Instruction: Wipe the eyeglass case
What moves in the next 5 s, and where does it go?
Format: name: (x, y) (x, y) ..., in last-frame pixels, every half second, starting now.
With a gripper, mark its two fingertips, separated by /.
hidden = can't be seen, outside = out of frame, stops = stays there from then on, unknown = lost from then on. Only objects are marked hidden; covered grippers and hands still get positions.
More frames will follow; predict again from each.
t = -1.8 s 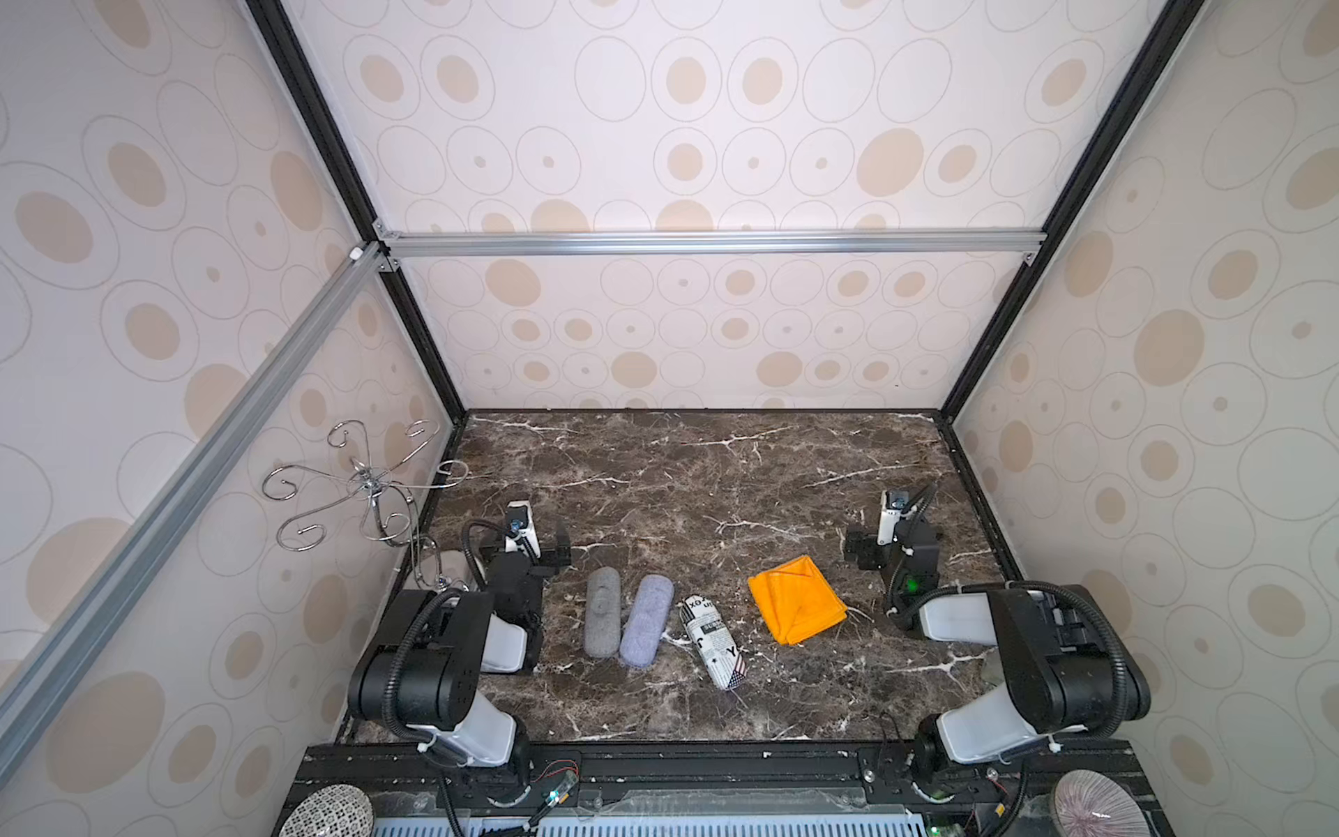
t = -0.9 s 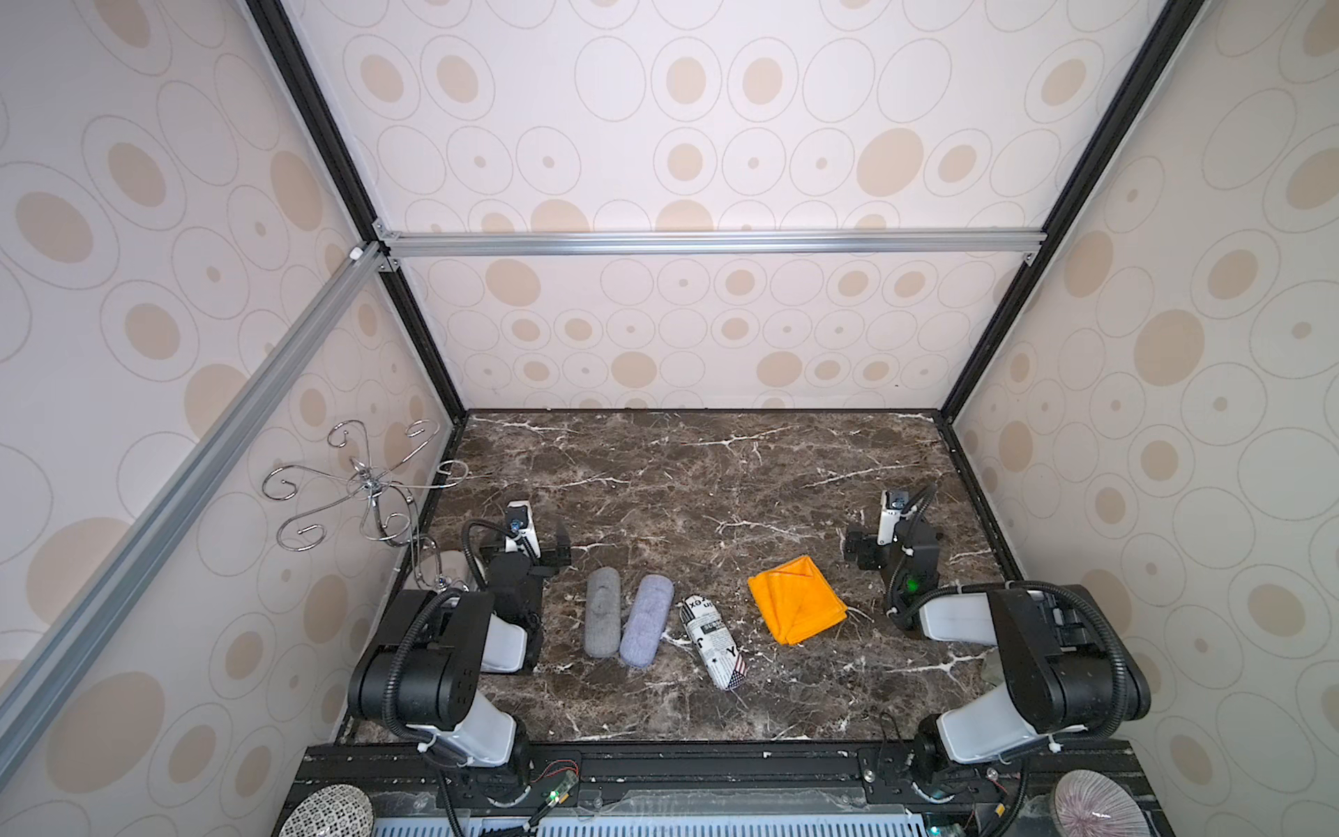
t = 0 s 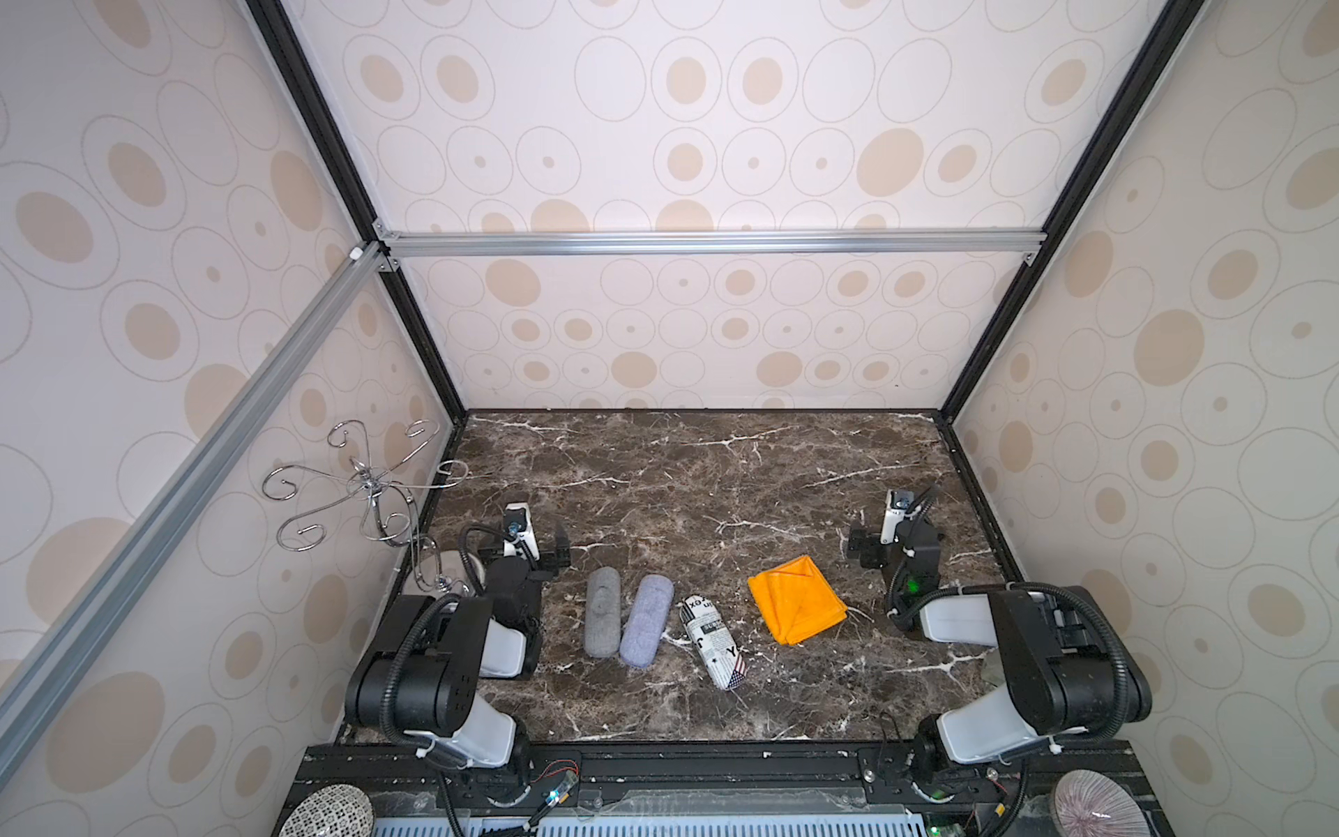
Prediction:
left gripper: (561, 531)/(565, 550) (548, 492)/(561, 523) (576, 515)/(584, 548) (600, 539)/(605, 572) (611, 565)/(617, 594) (626, 573)/(630, 607) (651, 580)/(644, 613) (657, 582)/(647, 616) (664, 585)/(650, 619) stops
right gripper: (854, 534)/(851, 552) (872, 492)/(870, 519) (849, 514)/(851, 543) (822, 541)/(827, 573) (785, 586)/(795, 619) (772, 592)/(783, 624) (793, 584)/(799, 615) (789, 584)/(797, 616) (785, 584)/(795, 617) stops

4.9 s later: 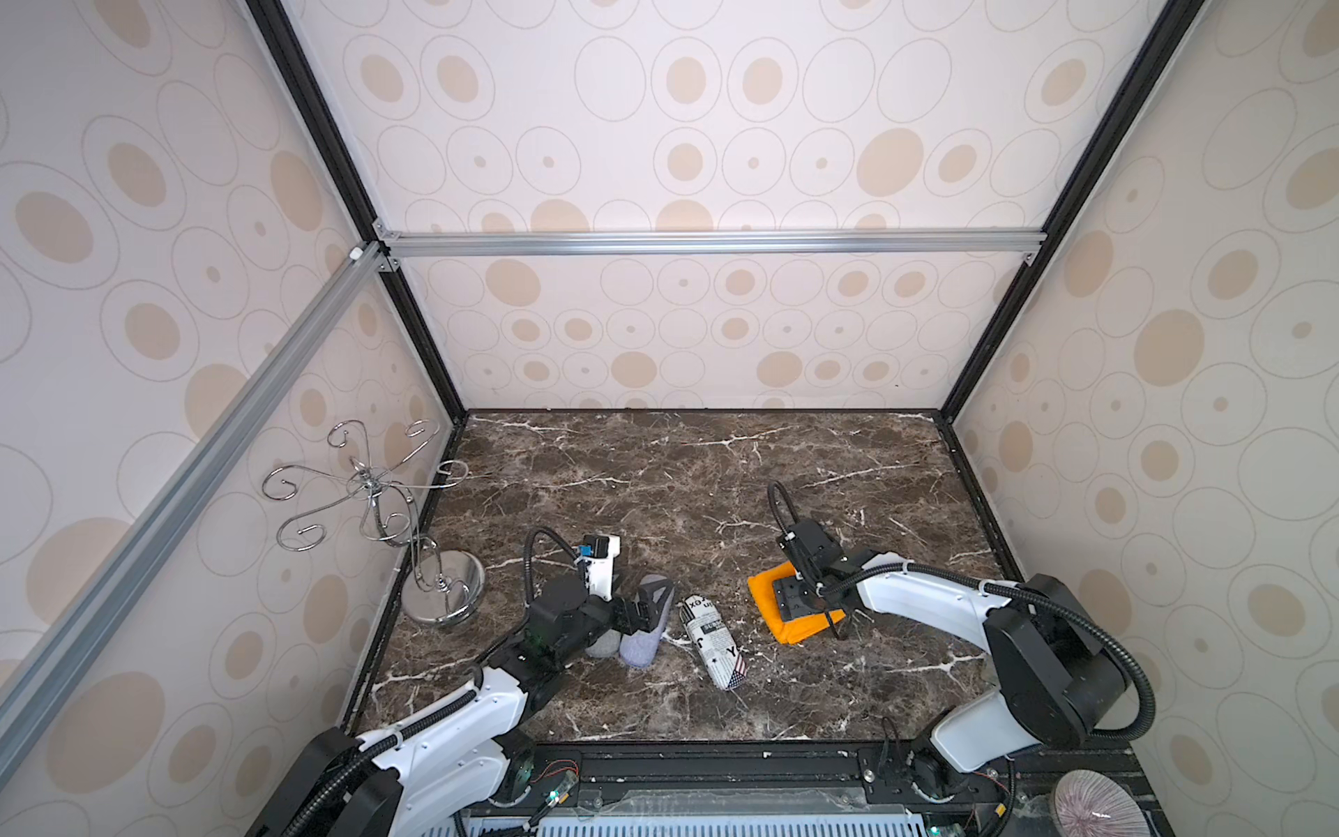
white newspaper-print eyeglass case: (713, 642) (713, 642) (713, 642) (713, 642) (713, 642) (715, 642) (723, 639) (733, 636) (745, 634) stops
orange cloth: (795, 601) (796, 599) (797, 597) (799, 601) (804, 608) (807, 611) (809, 611) (811, 611) stops
left gripper: (667, 588)/(655, 624) (666, 597)/(657, 630) (664, 606)/(660, 636) (669, 628)/(667, 661) (699, 663)/(688, 700) (728, 666)/(714, 706) (742, 655)/(729, 693) (753, 639)/(742, 675) (765, 615)/(754, 652) (753, 613)/(746, 648) (749, 638)/(761, 670)
right gripper: (776, 588)/(785, 619) (787, 590)/(795, 614) (799, 591)/(805, 608) (806, 598)/(812, 609) (811, 604)/(815, 614) (813, 606)/(818, 617) (815, 607)/(819, 617) (817, 606)/(821, 617) (821, 605)/(825, 616) stops

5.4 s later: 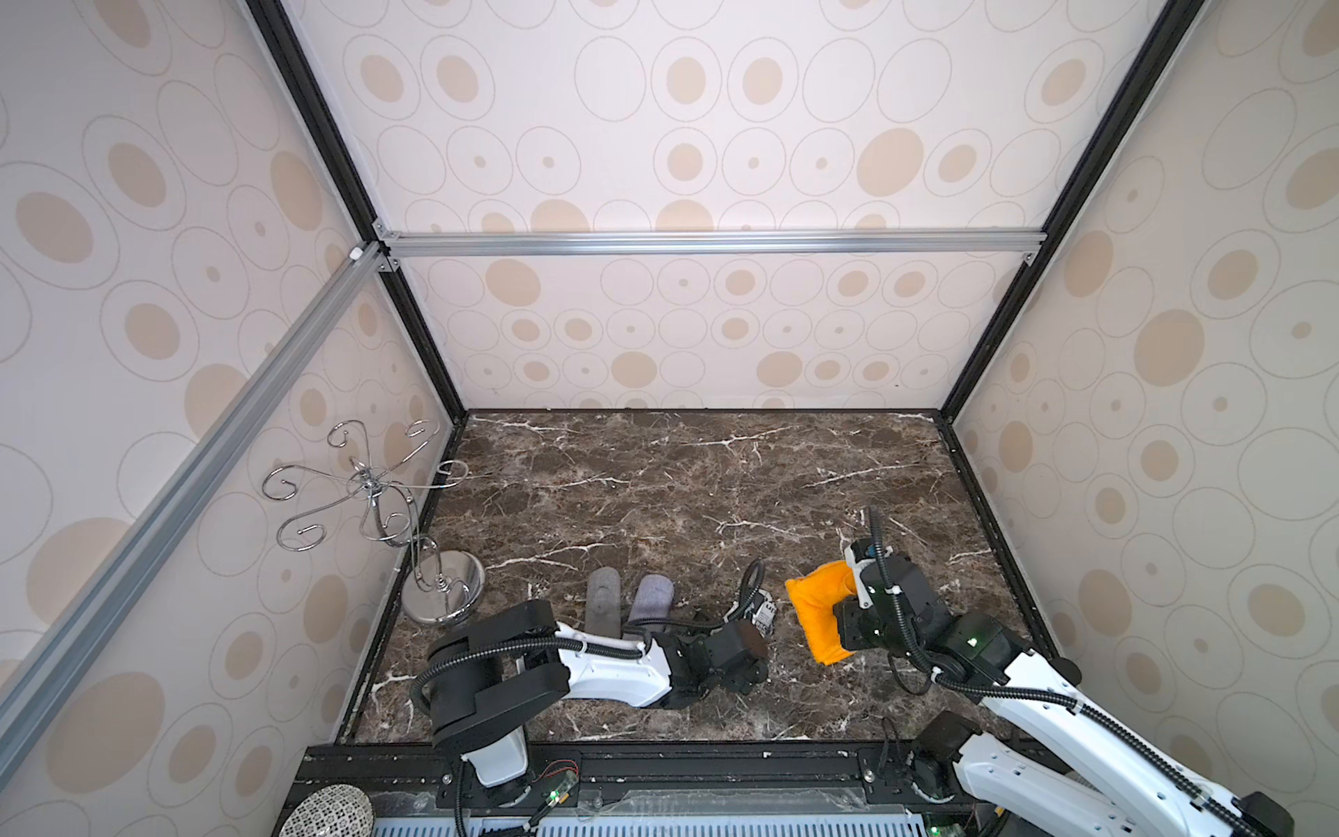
orange cloth: (824, 611) (822, 613) (822, 615) (819, 615) (814, 613) (804, 611) (786, 620) (788, 611) (789, 601) stops
right gripper: (833, 607)/(837, 617) (831, 609)/(835, 619) (829, 609)/(833, 619) (827, 609)/(831, 619) (821, 607)/(825, 618) (809, 606)/(814, 617) (786, 614)/(791, 625) (788, 606)/(793, 616) (793, 597)/(798, 608) stops

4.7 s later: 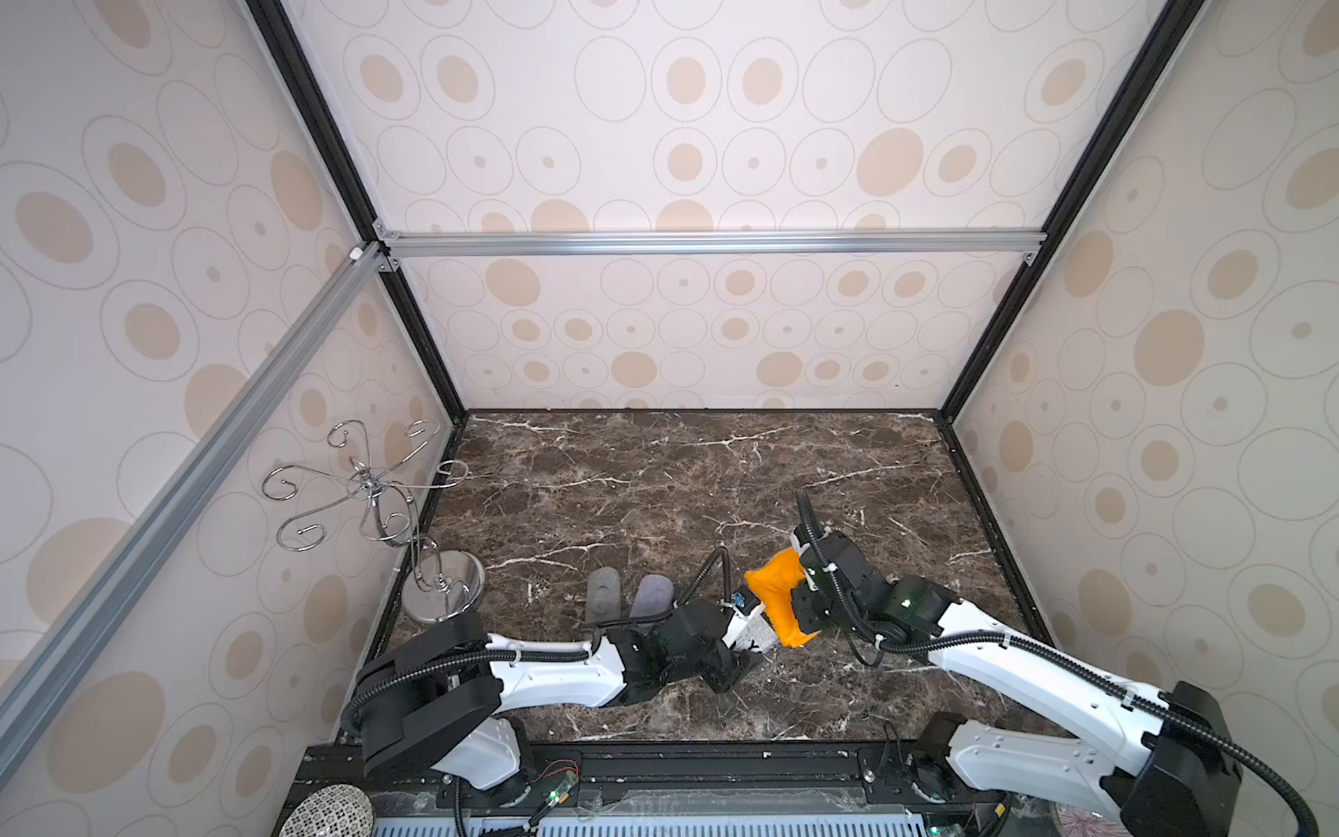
white newspaper-print eyeglass case: (753, 634) (752, 635) (751, 636) (749, 636) (749, 634) (747, 634) (745, 633) (746, 628) (744, 617) (741, 599) (742, 593)
left gripper: (730, 644)/(751, 665) (728, 644)/(749, 665) (726, 644)/(747, 665) (724, 644)/(745, 665) (724, 644)/(745, 665) (722, 643)/(743, 664) (720, 641)/(741, 662) (721, 636)/(743, 657) (718, 624)/(739, 644) (712, 609)/(733, 628) (711, 602)/(734, 621)

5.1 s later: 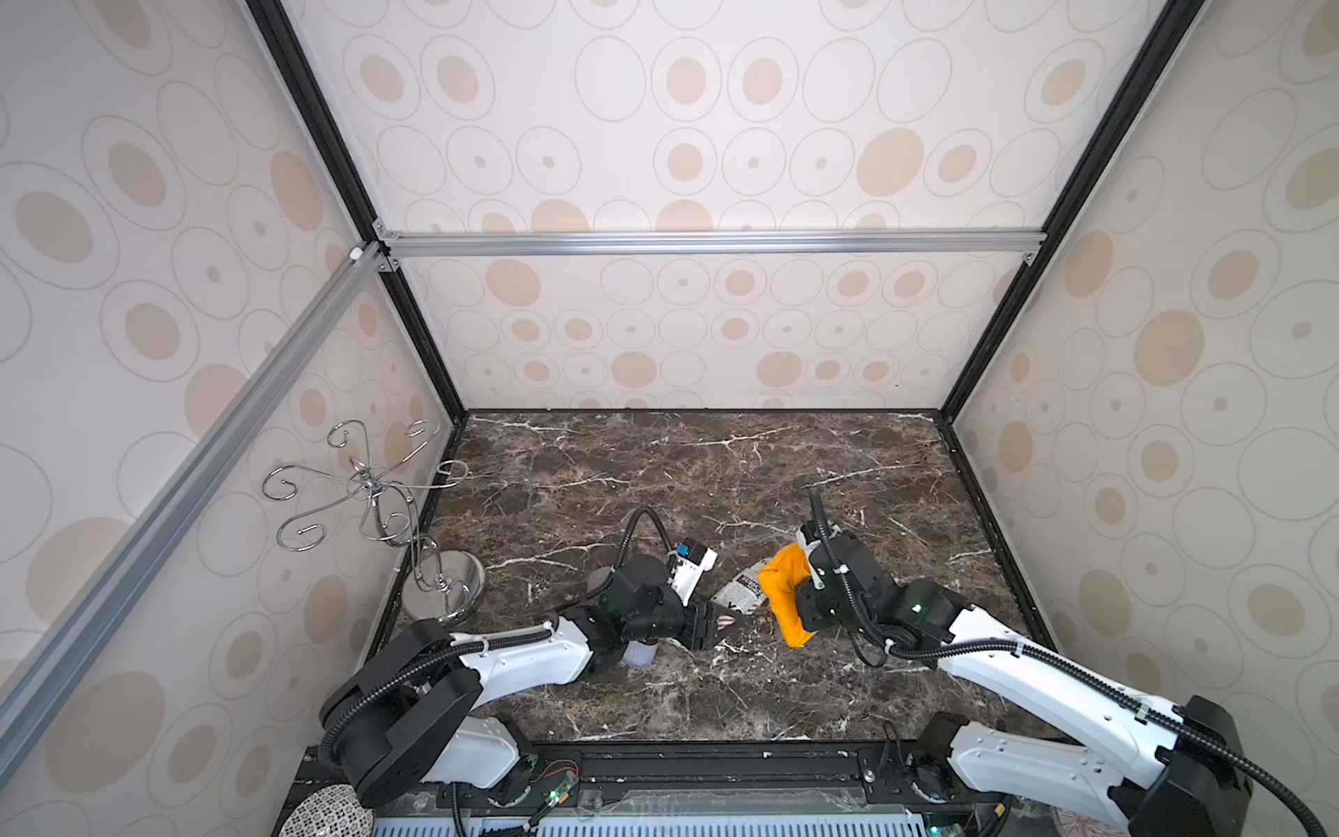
orange cloth: (791, 592) (761, 613) (795, 594) (774, 620) (794, 600) (776, 619) (785, 608) (789, 600) (783, 595) (793, 594) (807, 584)
right gripper: (795, 588)/(799, 598) (768, 607)/(772, 617) (795, 588)/(799, 598) (772, 609)/(778, 620) (792, 594)/(796, 604) (775, 610)/(781, 621) (785, 600)/(790, 610) (790, 589)/(795, 600) (785, 588)/(790, 598) (792, 588)/(796, 598) (811, 578)/(811, 588)

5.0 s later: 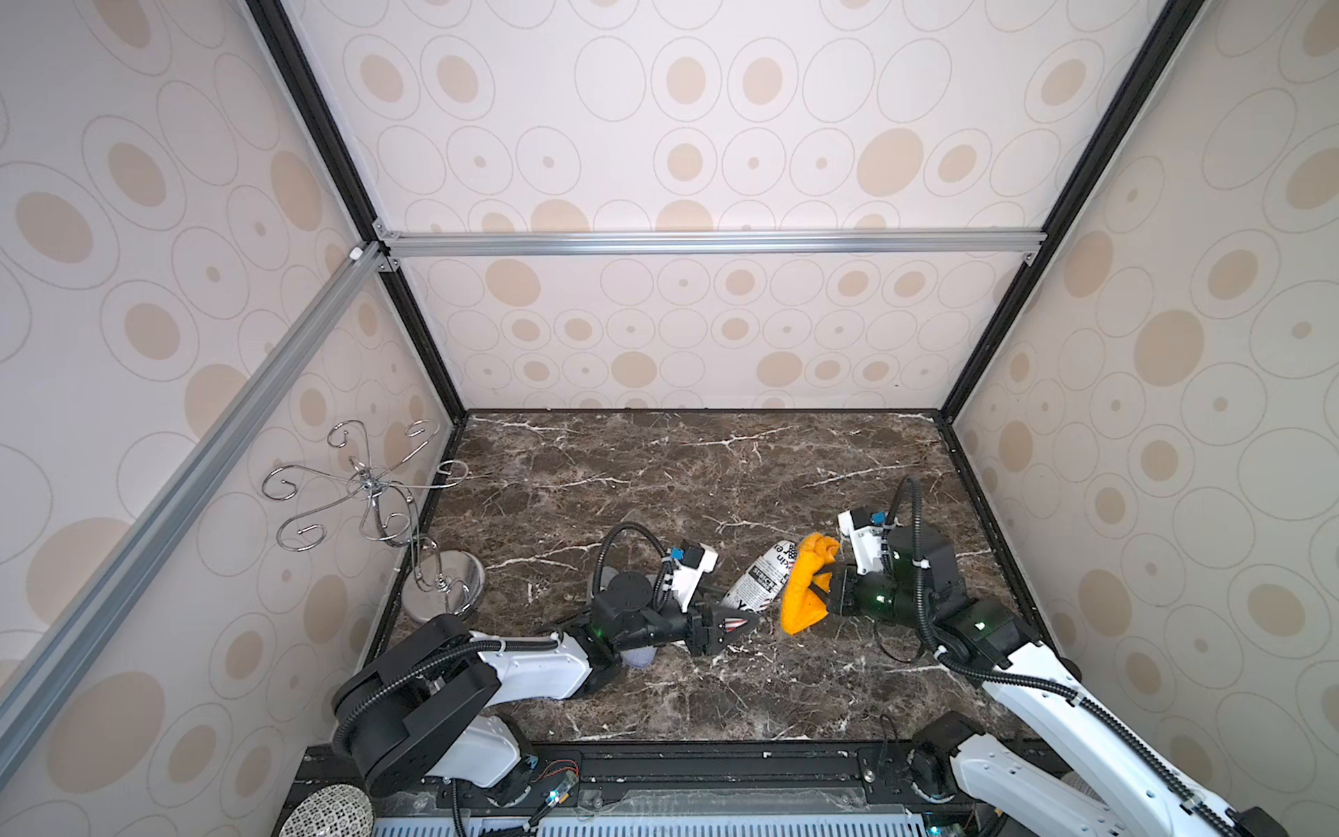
white newspaper-print eyeglass case: (757, 584) (764, 575) (771, 570) (772, 566) (767, 562) (764, 569) (757, 590) (757, 621) (759, 621) (757, 616) (769, 620)
orange cloth: (808, 584) (795, 582) (792, 592) (796, 576) (775, 581) (789, 592) (820, 544) (810, 569) (789, 559) (800, 576) (805, 565)
left gripper: (726, 603)/(755, 617) (732, 596)/(761, 609) (738, 593)/(767, 604) (739, 589)/(769, 601) (734, 588)/(765, 599) (728, 592)/(759, 605) (724, 611)/(755, 626) (726, 634)/(753, 649) (728, 634)/(755, 651) (727, 630)/(754, 645) (738, 633)/(761, 651)
right gripper: (812, 578)/(812, 588) (801, 580)/(801, 590) (800, 590)/(800, 599) (804, 575)/(804, 584) (785, 581)/(785, 591) (797, 588)/(797, 596) (818, 536)/(818, 546) (808, 561)/(810, 569) (795, 555)/(797, 563) (804, 570)/(806, 578) (808, 559)/(810, 567)

